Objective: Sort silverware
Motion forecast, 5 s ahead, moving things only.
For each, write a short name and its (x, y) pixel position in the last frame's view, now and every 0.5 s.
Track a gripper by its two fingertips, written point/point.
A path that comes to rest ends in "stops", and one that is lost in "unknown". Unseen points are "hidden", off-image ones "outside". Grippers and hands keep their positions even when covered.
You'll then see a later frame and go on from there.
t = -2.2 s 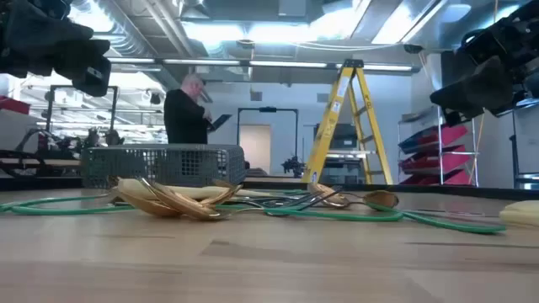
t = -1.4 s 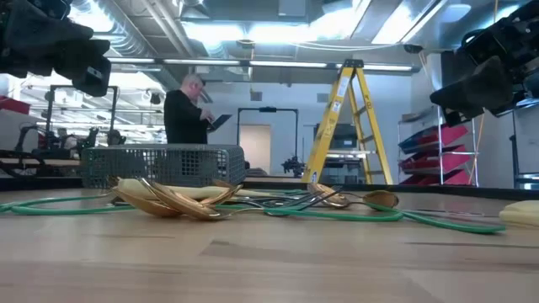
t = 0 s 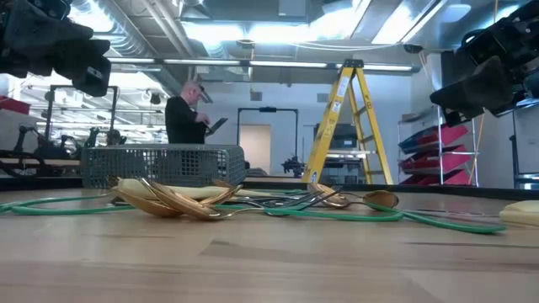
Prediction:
robot's right gripper: (432, 100)/(432, 100) (432, 100)/(432, 100) (432, 100)/(432, 100) (432, 100)/(432, 100) (432, 100)/(432, 100) (432, 100)/(432, 100) (431, 101)/(431, 101) (425, 107)/(425, 107) (424, 107)/(424, 107) (421, 108)/(421, 108) (413, 63)/(411, 65)

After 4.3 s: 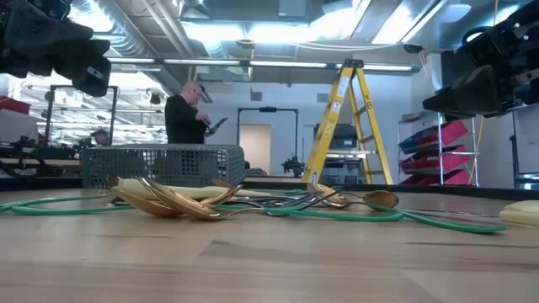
robot's right gripper: (424, 107)/(424, 107) (417, 83)/(413, 85) (401, 40)/(400, 43) (328, 47)/(328, 49) (239, 107)/(241, 109) (215, 114)/(224, 127) (224, 139)/(237, 151) (223, 138)/(233, 153) (226, 141)/(233, 153) (231, 142)/(233, 148) (232, 135)/(233, 139)

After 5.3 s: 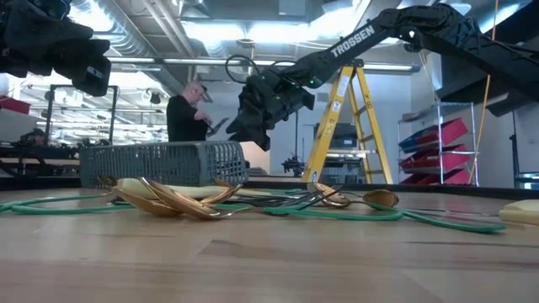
gray cutlery basket: (164, 166) (164, 166) (163, 166) (159, 165) (156, 165) (152, 164) (152, 164) (150, 159) (144, 153) (168, 134) (212, 105)
gold spoon: (112, 186) (112, 186) (110, 186) (99, 185) (92, 185) (88, 184) (86, 184) (79, 184) stops
cream-handled fork: (125, 195) (125, 195) (124, 195) (111, 195) (107, 194) (100, 194) (98, 194) (89, 194) stops
robot's right gripper: (227, 130)/(229, 138) (223, 128)/(228, 143) (218, 128)/(225, 145) (205, 121)/(213, 141) (201, 136)/(213, 155) (190, 137)/(199, 159) (175, 124)/(183, 148) (168, 121)/(172, 134) (168, 121)/(168, 121) (176, 109)/(176, 109) (228, 73)/(228, 73)

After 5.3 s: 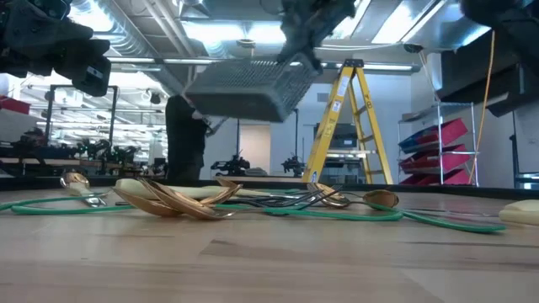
gray cutlery basket: (251, 90) (315, 72) (377, 89) (423, 133) (413, 150) (380, 150) (355, 152) (346, 152) stops
robot's right gripper: (280, 61)/(280, 61) (344, 36)/(344, 36) (418, 56)/(418, 56) (478, 118)/(478, 118) (459, 141)/(459, 141) (421, 138)/(421, 138) (392, 149)/(392, 149) (385, 143)/(385, 143) (382, 137)/(386, 138) (391, 117)/(395, 117) (403, 83)/(404, 88)

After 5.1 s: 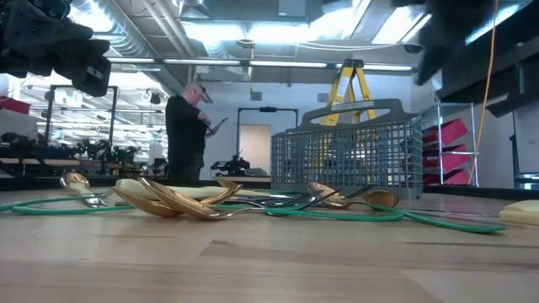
cream-handled knife: (523, 208) (523, 208) (523, 208) (523, 208) (523, 208) (523, 208) (522, 208) (520, 204) (514, 176) (482, 106) (430, 50)
robot's right gripper: (428, 80)/(423, 87) outside outside/(508, 194) outside/(510, 195) outside/(514, 196) outside/(521, 213) outside/(528, 219) (537, 217)/(518, 212) (524, 188)/(506, 185) (462, 87)/(447, 90) outside/(368, 1)

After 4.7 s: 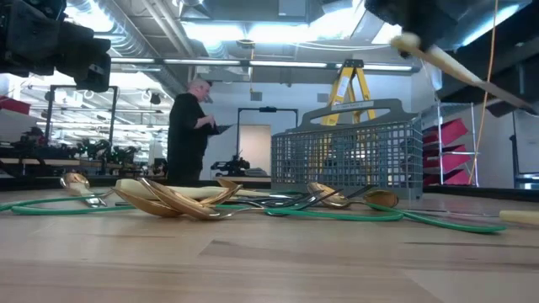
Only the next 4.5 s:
cream-handled knife: (463, 73) (408, 35) (384, 46) (385, 89) (388, 118) (385, 130) (383, 135) stops
robot's right gripper: (418, 51)/(407, 55) outside outside (360, 35)/(360, 37) (361, 67)/(362, 68) (362, 71)/(364, 74) (362, 23)/(362, 31) (408, 47)/(399, 60) outside outside

